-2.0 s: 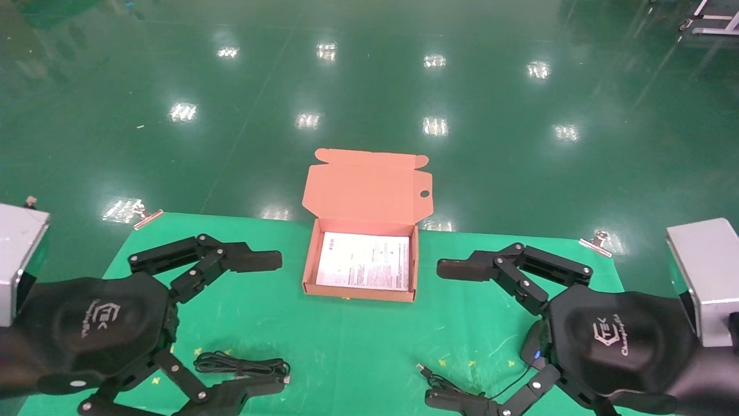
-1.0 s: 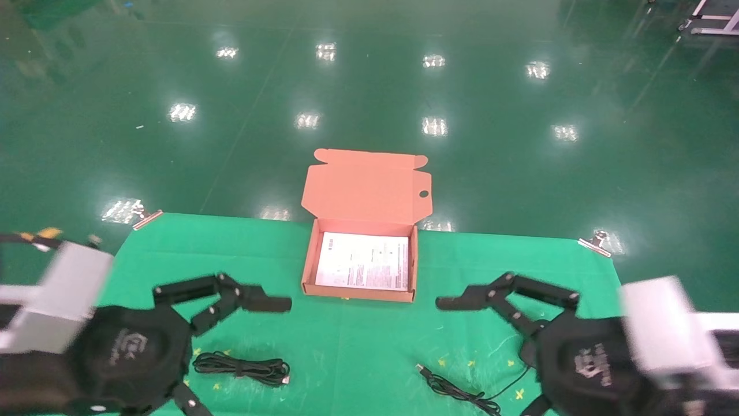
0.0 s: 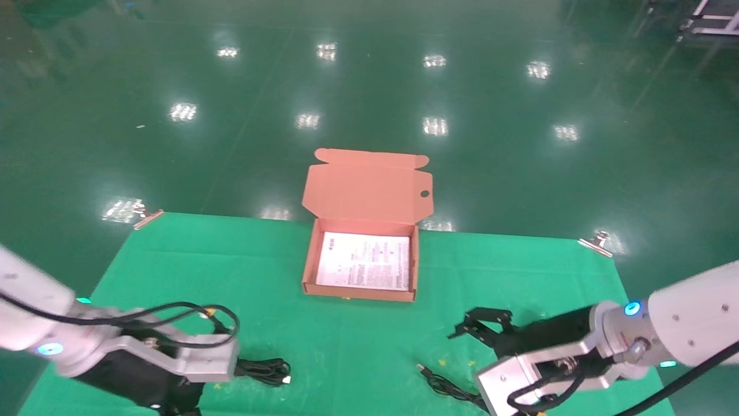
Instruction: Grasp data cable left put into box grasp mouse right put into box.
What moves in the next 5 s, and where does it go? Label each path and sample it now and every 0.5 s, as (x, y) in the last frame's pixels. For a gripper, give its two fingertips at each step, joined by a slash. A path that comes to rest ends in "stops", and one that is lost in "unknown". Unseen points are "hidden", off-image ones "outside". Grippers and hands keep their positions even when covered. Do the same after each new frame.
black coiled data cable: (241, 369) (241, 369) (241, 369) (241, 369) (241, 369) (241, 369) (240, 359) (239, 348) (245, 279) (256, 170) (259, 107)
black wired mouse: (540, 344) (540, 344) (540, 344) (540, 344) (540, 344) (540, 344) (539, 340) (538, 335) (493, 284) (421, 203) (376, 156)
robot's left gripper: outside/(240, 384) (223, 415)/(233, 364) (227, 397)/(232, 350) (228, 394)/(231, 349) (229, 395)/(231, 353) (231, 390)/(233, 359) (233, 382)/(234, 368) (234, 371)/(234, 366) (223, 259)/(223, 255) (243, 138)/(242, 133) (235, 117)/(234, 112)
robot's right gripper: (486, 400)/(460, 346) (486, 396)/(467, 346) (473, 414)/(462, 364) outside/(466, 368) (474, 413)/(466, 367) (471, 408)/(465, 375) (468, 399)/(465, 385) (472, 373)/(471, 368) (475, 204)/(476, 200) (386, 57)/(388, 52) (355, 73)/(356, 68)

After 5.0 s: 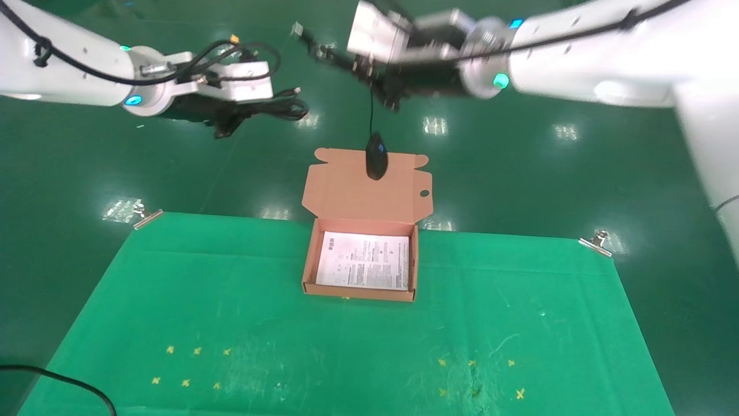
black coiled data cable: (259, 107) (203, 133) (199, 135) (219, 146) (239, 158) (259, 169) (331, 211) (360, 247) (360, 258) (359, 268) (359, 267)
black wired mouse: (376, 156) (353, 210) (327, 235) (333, 248) (340, 262) (346, 275) (343, 275) stops
robot's left gripper: (235, 117)/(234, 112) (188, 139)/(187, 135) (177, 144)/(176, 139) (177, 145)/(176, 140) (182, 147)/(181, 142) (246, 176)/(246, 171) (316, 215)/(316, 211) (345, 249)/(345, 245) (351, 261)/(351, 256) (344, 239)/(345, 223) (325, 186)/(321, 153)
robot's right gripper: (355, 73)/(356, 68) (335, 134)/(336, 130) (316, 189)/(317, 184) (341, 232)/(343, 228) (348, 240)/(349, 235) (369, 222)/(373, 210) (426, 204)/(436, 175) (452, 211)/(468, 169) (454, 214)/(470, 169) (459, 195)/(477, 149) (480, 167)/(497, 117)

